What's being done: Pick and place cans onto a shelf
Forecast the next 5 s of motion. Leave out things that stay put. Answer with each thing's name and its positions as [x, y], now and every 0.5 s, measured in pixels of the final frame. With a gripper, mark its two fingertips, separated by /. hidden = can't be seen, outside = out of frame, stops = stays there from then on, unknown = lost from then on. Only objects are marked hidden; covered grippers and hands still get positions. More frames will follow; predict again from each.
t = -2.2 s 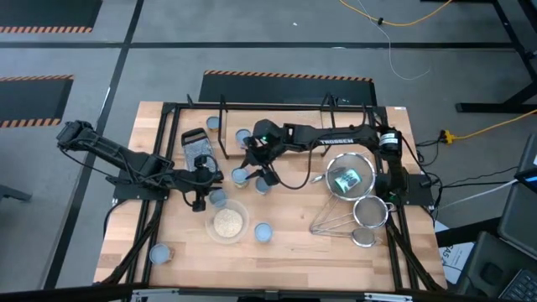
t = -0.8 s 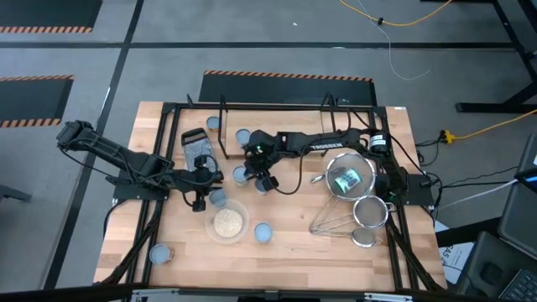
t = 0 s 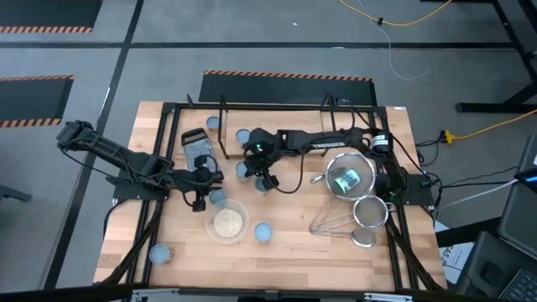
can with teal and pink label: [243, 171] [238, 165] [238, 122] [243, 102] [243, 107] [246, 115] stops
robot's right gripper: [246, 177]/[245, 176] [242, 169]/[241, 169] [241, 127]/[241, 127] [246, 106]/[246, 106] [245, 111]/[245, 111] [247, 119]/[247, 119] [248, 120]/[248, 119] [247, 121]/[247, 121] [247, 122]/[247, 120] [247, 122]/[246, 119] [245, 120]/[244, 117]

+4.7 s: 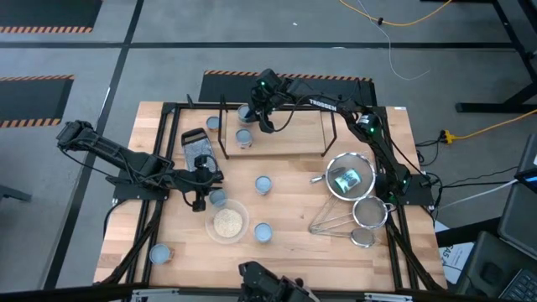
robot's left gripper: [222, 183]/[222, 188] [222, 183]/[222, 188] [222, 183]/[222, 187] [222, 183]/[222, 187] [222, 185]/[222, 189] [222, 187]/[222, 191] [222, 184]/[223, 190] [226, 190]/[227, 196] [215, 228]/[218, 232] [179, 266]/[186, 271] [168, 256]/[175, 260]
robot's right gripper: [246, 121]/[245, 118] [245, 120]/[244, 116] [252, 112]/[251, 108] [285, 126]/[283, 121] [300, 165]/[297, 161] [306, 193]/[304, 189] [305, 200]/[303, 197] stops

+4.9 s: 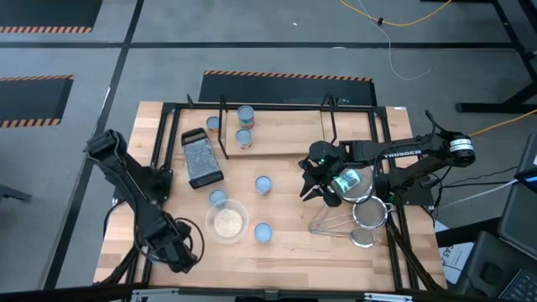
robot's left gripper: [167, 258]/[174, 263] [167, 253]/[175, 257] [165, 252]/[172, 255] [164, 252]/[171, 255] [168, 254]/[168, 254] [180, 262]/[180, 262] [228, 239]/[228, 239] [249, 197]/[249, 197] [236, 177]/[236, 177] [233, 178]/[233, 178] [233, 179]/[233, 180]

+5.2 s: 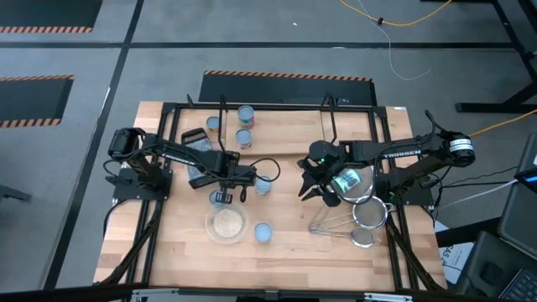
robot's right gripper: [302, 201]/[299, 197] [302, 201]/[299, 197] [302, 201]/[299, 197] [302, 201]/[299, 197] [302, 201]/[299, 197] [298, 199]/[295, 195] [281, 179]/[279, 174] [258, 164]/[257, 159] [239, 180]/[238, 175] [239, 180]/[238, 176] [239, 179]/[237, 171]

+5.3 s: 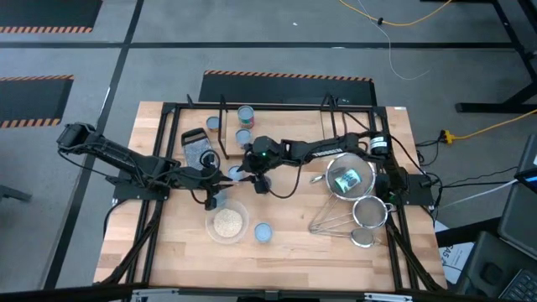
can with pale pink label: [237, 175] [237, 175] [237, 175] [239, 174] [240, 173] [242, 171] [245, 171] [254, 171] [264, 157] [270, 132] [270, 112]
robot's right gripper: [239, 181]/[237, 172] [240, 184]/[238, 176] [240, 181]/[239, 178] [241, 181]/[240, 180] [240, 180]/[240, 180] [241, 178]/[241, 178] [247, 177]/[247, 177] [258, 179]/[258, 178] [266, 164]/[266, 164] [275, 133]/[275, 133] [271, 117]/[271, 117]

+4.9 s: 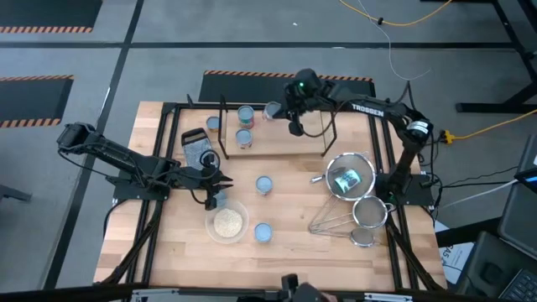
robot's right gripper: [273, 118]/[273, 117] [266, 117]/[266, 117] [269, 121]/[269, 121] [269, 123]/[269, 123] [269, 124]/[269, 122] [269, 124]/[269, 121] [269, 125]/[268, 120] [270, 120]/[269, 115] [286, 142]/[284, 137] [297, 162]/[294, 157] [311, 171]/[309, 166]

